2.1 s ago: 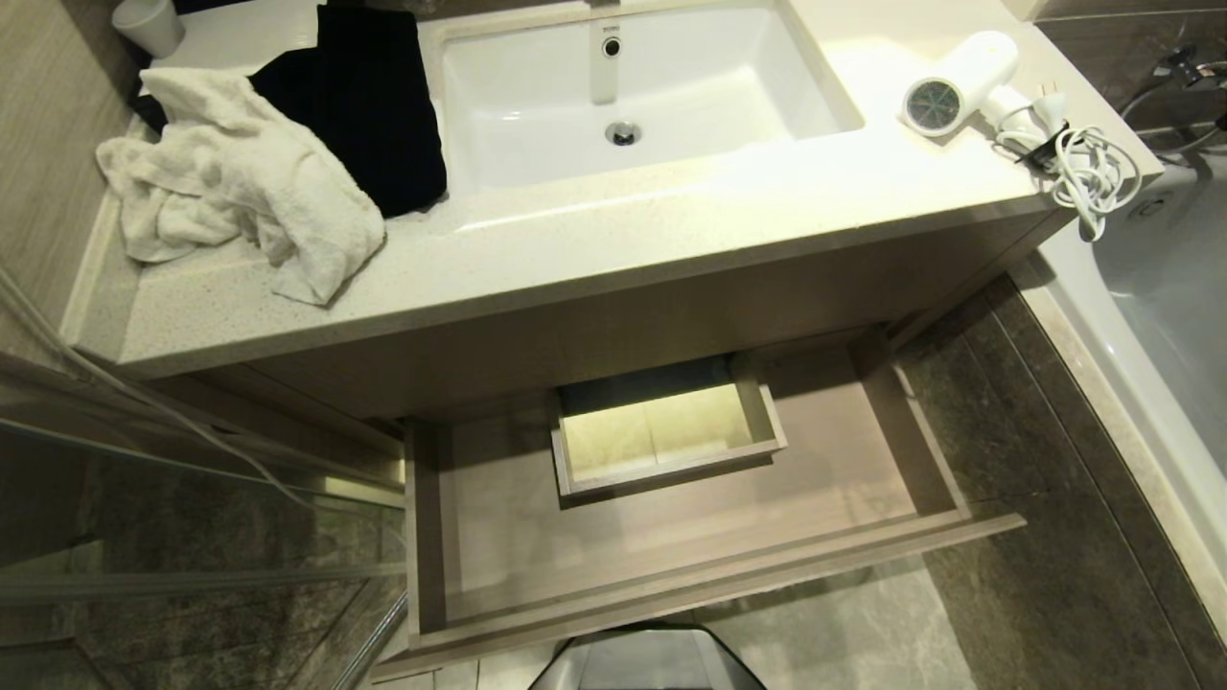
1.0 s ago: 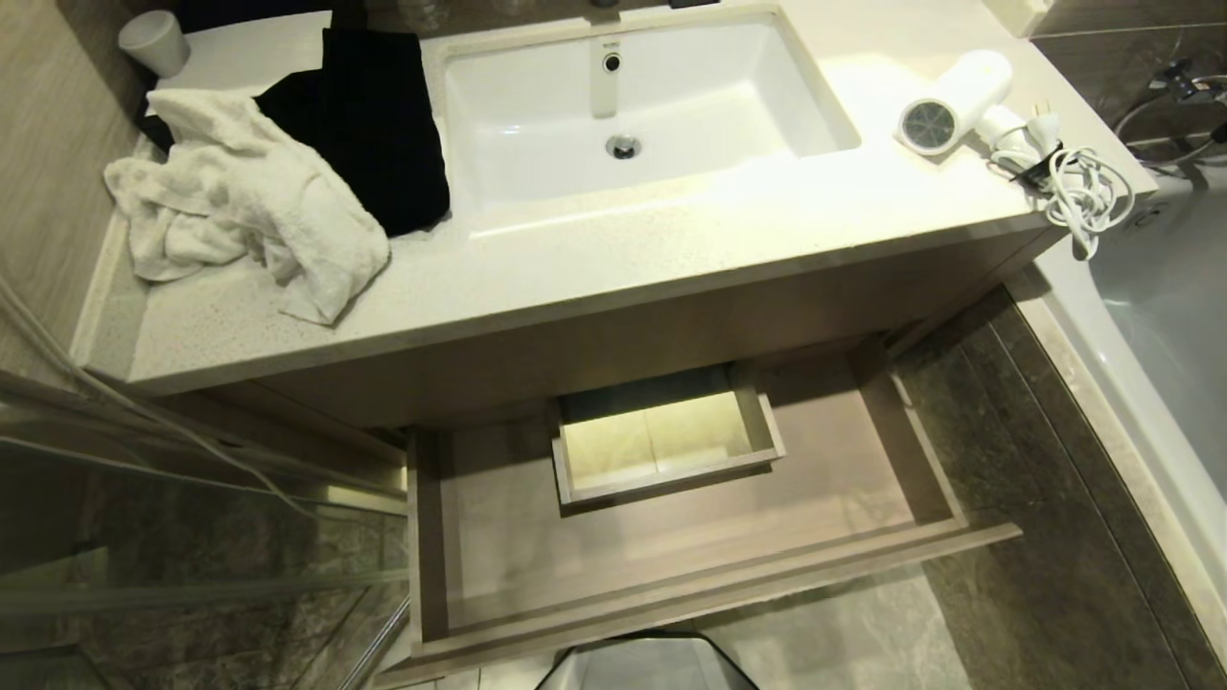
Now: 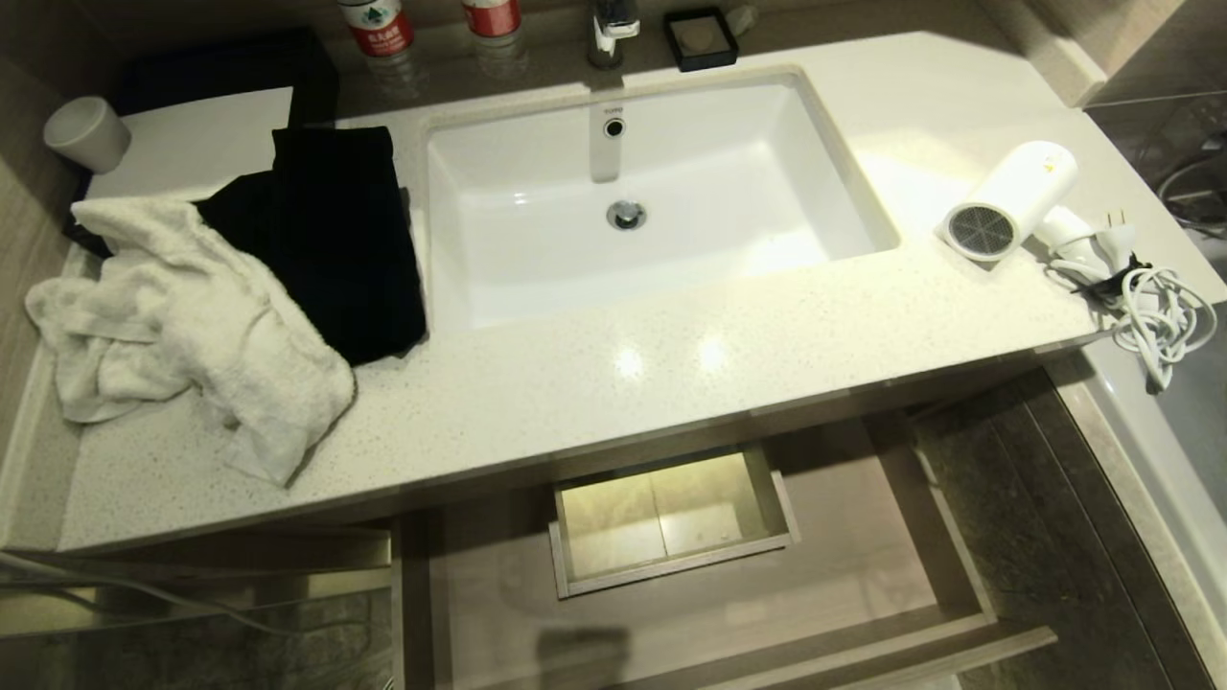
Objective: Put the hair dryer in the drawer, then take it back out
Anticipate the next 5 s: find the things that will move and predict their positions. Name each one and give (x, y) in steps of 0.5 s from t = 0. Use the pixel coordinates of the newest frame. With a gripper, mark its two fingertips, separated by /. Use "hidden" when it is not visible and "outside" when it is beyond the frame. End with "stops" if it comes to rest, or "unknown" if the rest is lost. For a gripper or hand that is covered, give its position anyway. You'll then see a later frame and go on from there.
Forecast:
white hair dryer: (1053, 234) (1084, 294) (1097, 322) (1098, 322) stops
wooden drawer: (690, 588) (697, 643) (700, 665) stops
robot's right gripper: outside outside outside outside outside outside outside outside outside (1224, 367)/outside (1162, 355)/(1225, 311)

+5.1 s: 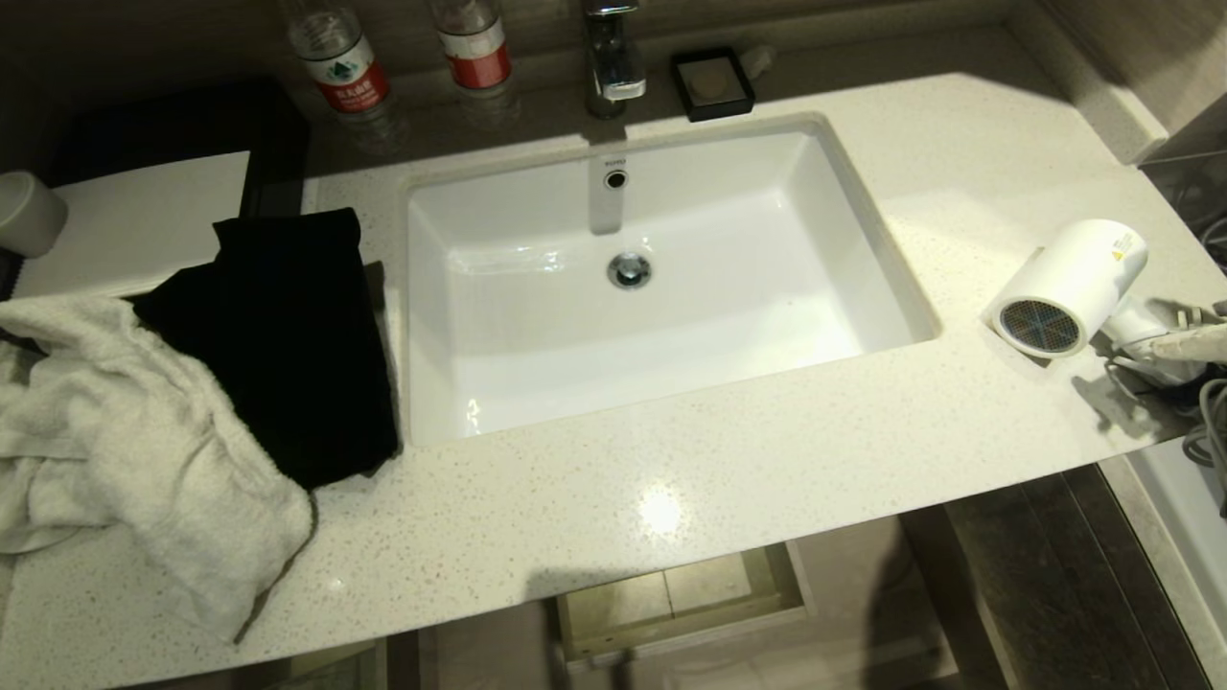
white hair dryer: (1106, 318) (1106, 318) (1106, 318) (1106, 318) (1106, 318) (1107, 316) (1113, 306) (1125, 289) (1136, 272) (1155, 252) (1174, 237)
robot's right gripper: (1160, 356)/(1223, 312) (1136, 340)/(1199, 294) (1121, 374)/(1172, 324) (1109, 378)/(1158, 330) (1106, 375)/(1155, 328) (1100, 375)/(1147, 327) (1115, 360)/(1135, 339) (1123, 354)/(1142, 335) (1137, 345)/(1157, 325) (1171, 320)/(1195, 300) (1199, 313)/(1225, 289)

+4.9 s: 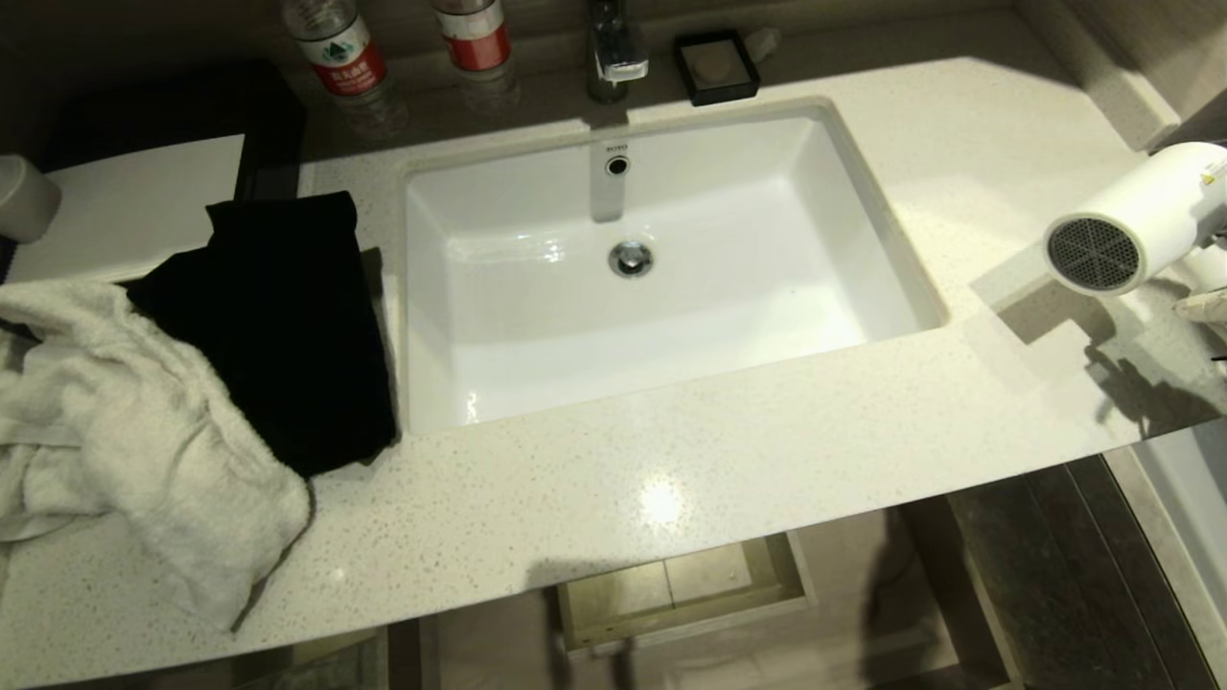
white hair dryer: (1171, 240) (1188, 222) (1199, 220) (1203, 214) (1207, 221) (1210, 231) (1211, 247) (1214, 273) (1216, 308) (1217, 326) (1215, 339)
wooden drawer: (702, 655) (693, 602) (685, 556) (680, 515) (679, 482) (679, 477) (681, 475) (683, 475) (686, 472) (690, 468) (696, 464)
robot's right gripper: (1196, 314)/(1221, 291) (1225, 305)/outside outside outside outside outside outside outside outside outside outside

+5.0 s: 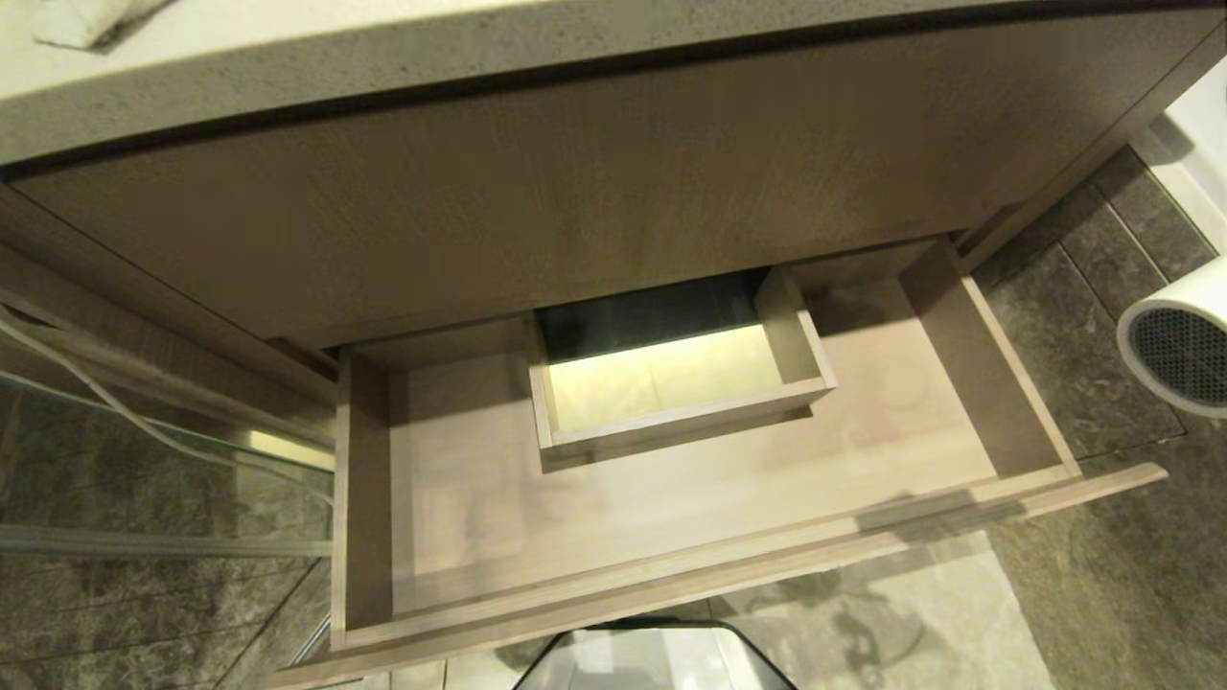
white hair dryer: (1215, 339) (1214, 343) (1210, 349) (1195, 352) (1169, 350) (1091, 333) (1020, 307) (964, 310) (949, 307) (931, 326) (930, 329)
robot's right gripper: outside outside outside outside (1207, 444)/outside (1065, 353)/(1090, 341) (995, 319)/(1017, 310) (946, 317)/(967, 308) (930, 315)/(950, 306) (925, 314)/(954, 301) (925, 304)/(971, 283)

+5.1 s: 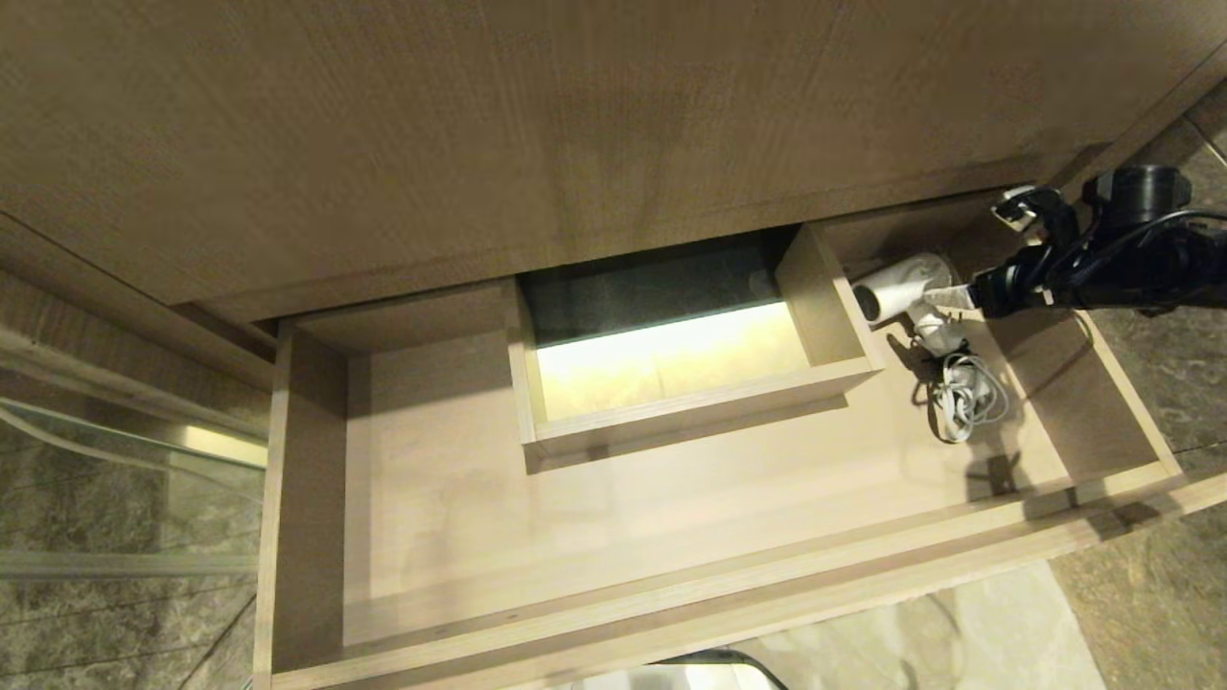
white hair dryer: (930, 330) (930, 330) (930, 330) (930, 330) (930, 330) (920, 315) (897, 276) hidden hidden hidden hidden
wooden drawer: (706, 456) (706, 456) (706, 456) (706, 456) (706, 456) (700, 438) (681, 369) (653, 279) (649, 266) stops
robot's right gripper: (927, 299)/(976, 277) (1001, 248)/(1029, 246) (1106, 365)/(1108, 364) (1156, 505)/(1158, 504) (1110, 607)/(1112, 605) (1063, 524)/(1065, 523) (1029, 424)/(1031, 423) (1011, 316)/(1013, 316) (1042, 350)/(1044, 350) (1113, 378)/(1116, 377) outside

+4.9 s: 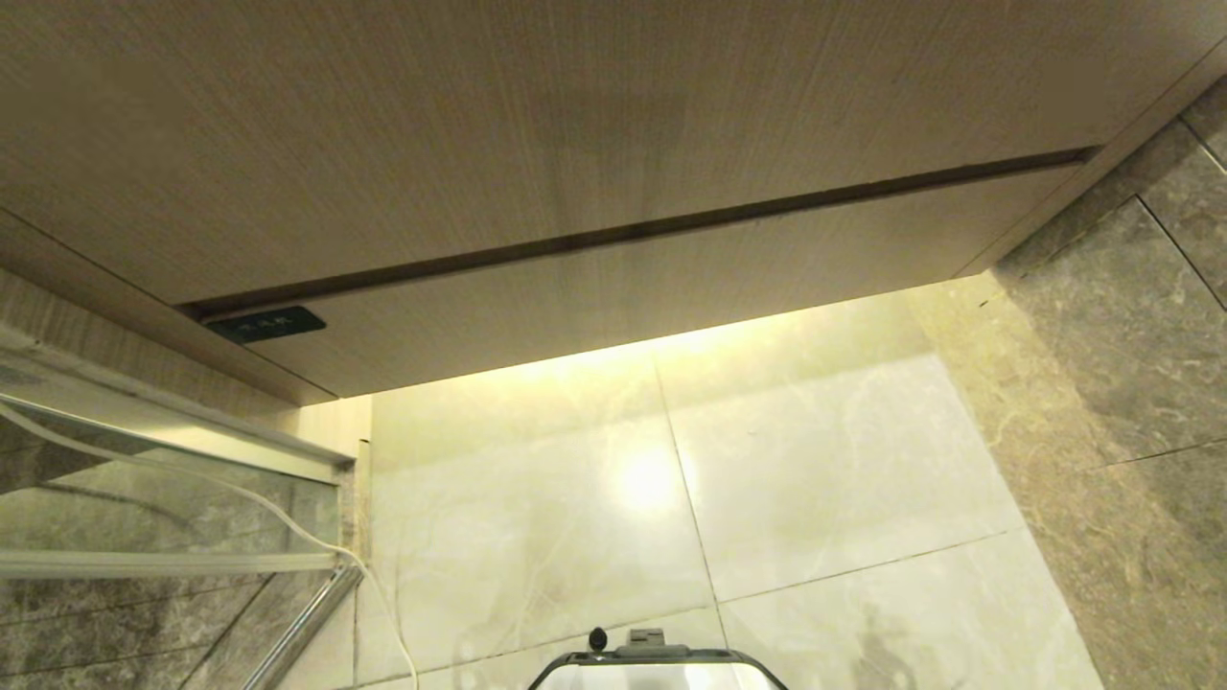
robot's right gripper: outside outside outside outside outside outside outside outside (1150, 342)/(1151, 341) (904, 343)/(905, 342) (858, 315)/(859, 314)

